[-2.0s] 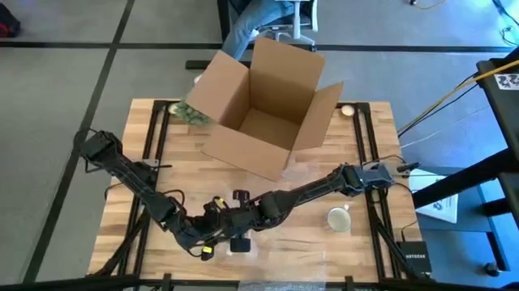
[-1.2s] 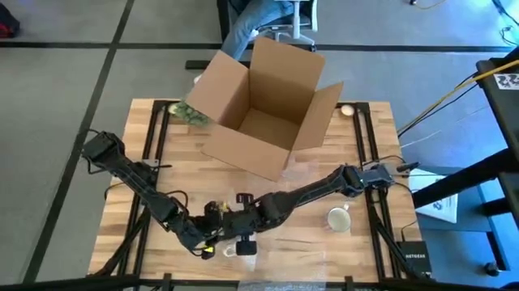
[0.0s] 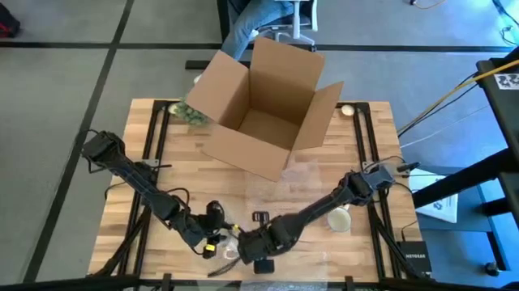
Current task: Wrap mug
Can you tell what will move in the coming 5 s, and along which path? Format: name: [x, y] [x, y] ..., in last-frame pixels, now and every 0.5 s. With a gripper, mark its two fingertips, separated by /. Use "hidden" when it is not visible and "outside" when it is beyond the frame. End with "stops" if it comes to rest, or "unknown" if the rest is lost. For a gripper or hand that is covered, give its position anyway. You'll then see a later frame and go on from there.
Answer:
white mug: [232, 246] [230, 244] [229, 242] [226, 240] [223, 239] [222, 239] [222, 238] [222, 238] [221, 237] [220, 235] [219, 233]
clear bubble wrap sheet: [229, 240] [227, 239] [226, 238] [223, 236] [218, 234] [215, 232] [214, 231] [213, 229] [210, 228] stops
left gripper: [228, 238]/[227, 232] [228, 238]/[227, 232] [228, 239]/[227, 232] [227, 239]/[226, 232] [225, 236]/[225, 230] [225, 239]/[225, 230] [215, 245]/[215, 236] [202, 252]/[201, 243] [207, 261]/[207, 252] [213, 262]/[211, 252] [218, 257]/[210, 247]
right gripper: [232, 247]/[233, 238] [229, 241]/[230, 233] [227, 236]/[228, 229] [226, 233]/[227, 227] [225, 236]/[226, 230] stops

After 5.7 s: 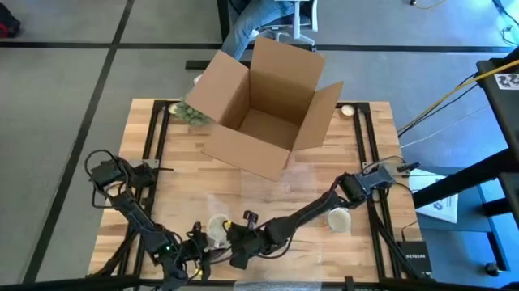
white mug: [218, 229] [214, 226] [211, 223] [211, 220] [210, 215] [209, 211] [208, 207] [207, 203] stops
clear bubble wrap sheet: [207, 226] [199, 223] [191, 220] [190, 218] [190, 214] [191, 212] [191, 209] [192, 207] [195, 207] [202, 209] [207, 212]
left gripper: [225, 251]/[208, 240] [222, 248]/[206, 236] [219, 245]/[203, 232] [219, 242]/[203, 229] [217, 234]/[202, 224] [217, 231]/[201, 221] [217, 226]/[201, 217] [218, 221]/[200, 213] [219, 219]/[201, 211] [221, 215]/[202, 209] [223, 214]/[202, 208]

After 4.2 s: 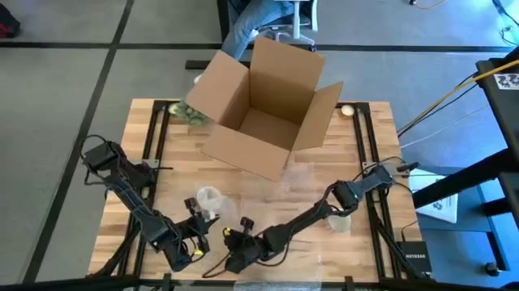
white mug: [209, 200] [209, 200] [210, 201] [211, 208] [210, 217] stops
clear bubble wrap sheet: [199, 207] [204, 210] [208, 213] [209, 219] [209, 224] stops
left gripper: [220, 217]/[202, 209] [221, 214]/[201, 208] [224, 216]/[203, 209] [222, 230]/[208, 220] [214, 244]/[207, 231] [204, 250]/[203, 238] [207, 236]/[209, 225] [212, 225]/[213, 214] stops
right gripper: [224, 240]/[226, 234] [224, 241]/[226, 235] [224, 242]/[226, 235] [223, 242]/[226, 235] [223, 242]/[225, 236] [223, 243]/[225, 237] [223, 243]/[225, 237] [220, 236]/[222, 229] [215, 223]/[217, 216] [210, 217]/[211, 210] [209, 217]/[210, 210]

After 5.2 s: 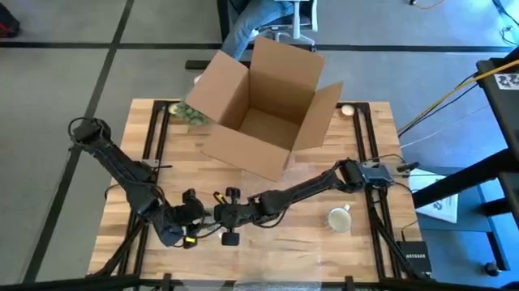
right gripper: [209, 217]/[210, 210] [208, 217]/[209, 210] [208, 218]/[209, 212] [208, 219]/[208, 212] [206, 218]/[207, 212] [205, 217]/[206, 211] [207, 217]/[207, 210] [207, 221]/[207, 214] [203, 226]/[203, 219] [202, 222]/[202, 216] [202, 221]/[202, 215]

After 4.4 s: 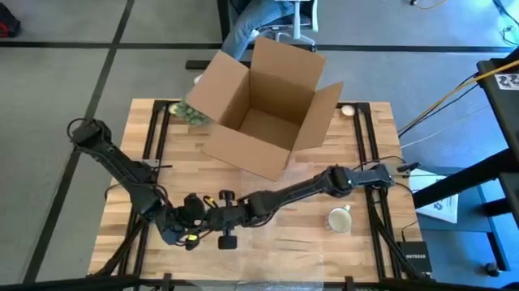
left gripper: [215, 225]/[216, 217] [215, 225]/[216, 217] [216, 225]/[217, 217] [216, 225]/[217, 217] [216, 225]/[217, 217] [204, 239]/[204, 231] [192, 253]/[191, 245] [186, 265]/[184, 257] [188, 266]/[187, 258] [189, 265]/[187, 259] [189, 271]/[188, 267]
right gripper: [202, 222]/[202, 216] [202, 221]/[202, 215] [202, 221]/[202, 214] [204, 218]/[204, 212] [206, 220]/[206, 213] [219, 229]/[219, 223] [232, 239]/[233, 232] [239, 248]/[241, 242] [240, 253]/[242, 247] stops

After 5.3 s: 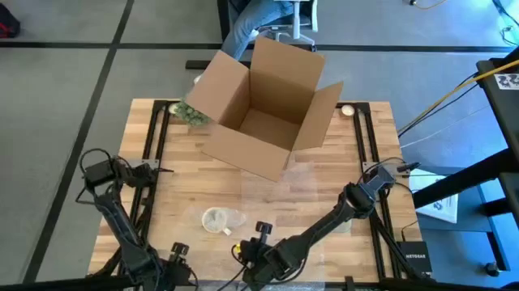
left gripper: [189, 275]/[188, 272] [188, 271]/[187, 268] [186, 267]/[185, 264] [200, 252]/[199, 249] [214, 231]/[213, 227] [204, 239]/[202, 235] [198, 253]/[196, 248] [194, 266]/[193, 261] [191, 279]/[190, 274] [188, 270]/[187, 266] [198, 252]/[196, 249]
right gripper: [239, 253]/[242, 247] [236, 250]/[239, 244] [233, 247]/[236, 240] [226, 234]/[228, 227] [223, 228]/[225, 222] stops

